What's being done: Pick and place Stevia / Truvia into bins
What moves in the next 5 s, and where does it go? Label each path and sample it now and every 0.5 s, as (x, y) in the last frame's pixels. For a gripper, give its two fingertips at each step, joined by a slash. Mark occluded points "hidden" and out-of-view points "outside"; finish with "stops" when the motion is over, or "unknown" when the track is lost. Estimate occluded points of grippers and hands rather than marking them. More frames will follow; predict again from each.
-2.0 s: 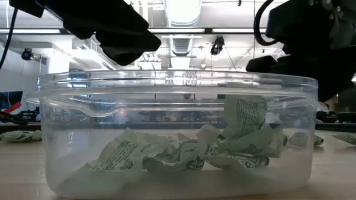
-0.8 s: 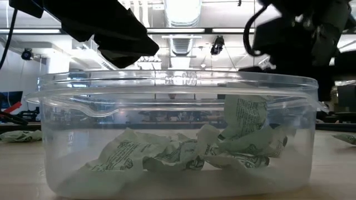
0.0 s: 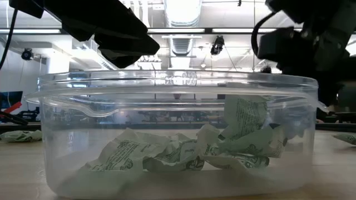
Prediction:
pale green sweetener packet: (288, 130) (287, 135) (286, 125) (277, 103) (260, 45) (235, 35) (214, 66) (199, 93) (186, 116) stops
pale green sweetener packet: (295, 129) (303, 136) stops
robot's left gripper: (156, 49)/(147, 38) (155, 50)/(147, 39) (155, 51)/(146, 40) (151, 58)/(142, 48) (155, 62)/(147, 53) (145, 76)/(146, 73) (143, 77)/(143, 74) (115, 88)/(108, 83) (121, 136)/(114, 139) (133, 139)/(125, 143) (123, 147)/(122, 147)
robot's right gripper: (278, 134)/(278, 134) (279, 141)/(271, 138) (269, 133)/(269, 133) (266, 100)/(266, 100) outside outside (234, 40)/(227, 42) (263, 66)/(235, 70) (279, 70)/(264, 72) (289, 68)/(279, 70) (290, 58)/(281, 60)

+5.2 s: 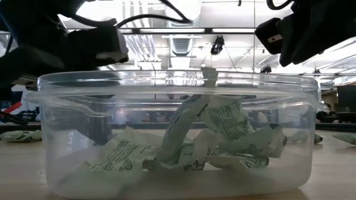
pale green sweetener packet: (186, 116) (186, 116) (186, 116) (206, 125) (206, 125) (206, 125) (206, 125) (206, 125) (206, 125) (207, 126) (211, 127)
pale green sweetener packet: (116, 139) (136, 25) (133, 19) (135, 131) stops
pale green sweetener packet: (304, 138) (304, 138) (304, 138) (304, 138) (304, 138) (301, 136) (291, 118) (274, 66) (253, 42) (240, 71) (250, 100)
robot's left gripper: (111, 142)/(111, 142) (135, 37)/(135, 36) (136, 36)/(135, 36) (149, 47)/(127, 26) (119, 73)/(104, 59) (108, 91)/(98, 83) (78, 120)/(73, 121) (61, 124)/(56, 127) (49, 116)/(50, 122) (49, 117)/(50, 122) (30, 125)/(32, 131)
robot's right gripper: (292, 63)/(284, 65) (298, 88)/(292, 88) (294, 91)/(287, 91) (302, 114)/(288, 112) (305, 122)/(292, 121) (304, 143)/(292, 141) (280, 125)/(279, 125) (265, 43)/(264, 44) (256, 66)/(255, 66) (260, 69)/(233, 74) (280, 76)/(241, 83)

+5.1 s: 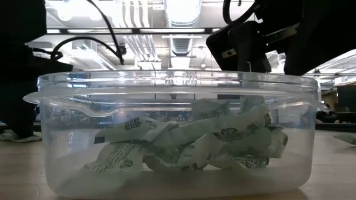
pale green sweetener packet: (23, 136) (26, 131) (83, 79) (113, 44) (133, 40) (147, 72) (162, 105) (168, 118) stops
pale green sweetener packet: hidden hidden hidden hidden hidden hidden hidden hidden (265, 80) (254, 19) (241, 16)
robot's left gripper: (29, 131)/(31, 137) (36, 131)/(36, 131) (89, 97)/(89, 97) (129, 31)/(129, 31) (152, 55)/(150, 53) (149, 65)/(134, 51) (123, 65)/(109, 50) (110, 77)/(97, 66) (89, 106)/(81, 103) (45, 119)/(38, 117) outside
robot's right gripper: (282, 76)/(245, 84) (278, 94)/(256, 96) (283, 113)/(275, 110) (290, 125)/(279, 123) (254, 108)/(242, 106) (238, 125)/(226, 121) (238, 143)/(227, 139) (229, 140)/(229, 140) (226, 102)/(226, 102) (268, 24)/(267, 24) (244, 13)/(243, 13)

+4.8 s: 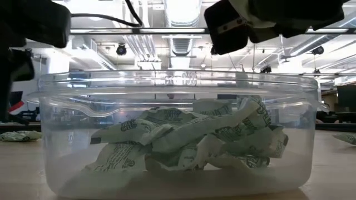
pale green sweetener packet: (131, 132) (131, 132) (131, 132) (131, 132) (131, 132) (131, 132) (131, 132) (129, 131) (126, 129) (123, 128) (123, 128)
pale green sweetener packet: (250, 104) (250, 104) (257, 112) stops
pale green sweetener packet: (246, 7) (234, 29) (234, 108) stops
pale green sweetener packet: (348, 139) (348, 139) (348, 139) (348, 139) (348, 139) (348, 139) (348, 139) (348, 139) (348, 139) (348, 139) (341, 134)
robot's left gripper: outside outside outside outside outside outside outside (138, 63)/(136, 62) (150, 41)/(132, 26) (144, 53)/(125, 40) (146, 50)/(127, 36)
robot's right gripper: (247, 14)/(246, 14) (241, 41)/(240, 42) (234, 45)/(206, 56) (249, 73)/(212, 81) (265, 58)/(234, 67) (258, 69)/(251, 70) (281, 98)/(276, 98) (299, 107)/(290, 106) (325, 121)/(313, 120) outside/(344, 127) outside/(348, 144)

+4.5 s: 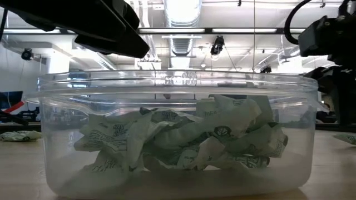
pale green sweetener packet: (348, 139) (341, 134) (333, 128) (308, 103) (277, 59) (250, 21) (228, 42) (208, 79) (192, 108) stops
robot's left gripper: (144, 53)/(125, 40) (146, 50)/(127, 36) (81, 71)/(69, 61) outside outside outside outside outside outside outside outside
robot's right gripper: outside/(344, 127) outside/(348, 144) (337, 133)/(336, 133) (298, 104)/(298, 104) (275, 71)/(275, 71) (249, 15)/(249, 15) (233, 46)/(215, 52) (276, 8)/(244, 25) (306, 11)/(278, 26) (284, 74)/(274, 76) (287, 94)/(280, 94)

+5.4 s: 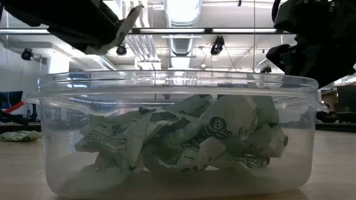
pale green sweetener packet: (118, 139) (104, 139) stops
pale green sweetener packet: (117, 33) (130, 98) (132, 111) stops
pale green sweetener packet: hidden hidden hidden hidden hidden (230, 43) (222, 67) (236, 78) stops
robot's left gripper: (117, 42)/(117, 42) (133, 74)/(119, 66) (80, 84)/(70, 79) (58, 105)/(51, 106) (58, 104)/(52, 107) (60, 105)/(56, 110) (57, 110)/(54, 116) (50, 111)/(47, 117) (33, 131)/(31, 138) (21, 137)/(18, 140) (27, 129)/(27, 129)
robot's right gripper: (287, 101)/(281, 100) (281, 95)/(273, 95) (261, 97)/(252, 98) (254, 144)/(245, 142) (251, 139)/(251, 139) (240, 58)/(240, 58) (237, 71)/(237, 72) (265, 53)/(240, 64) (285, 28)/(251, 46) (290, 38)/(262, 52) (270, 89)/(254, 92)

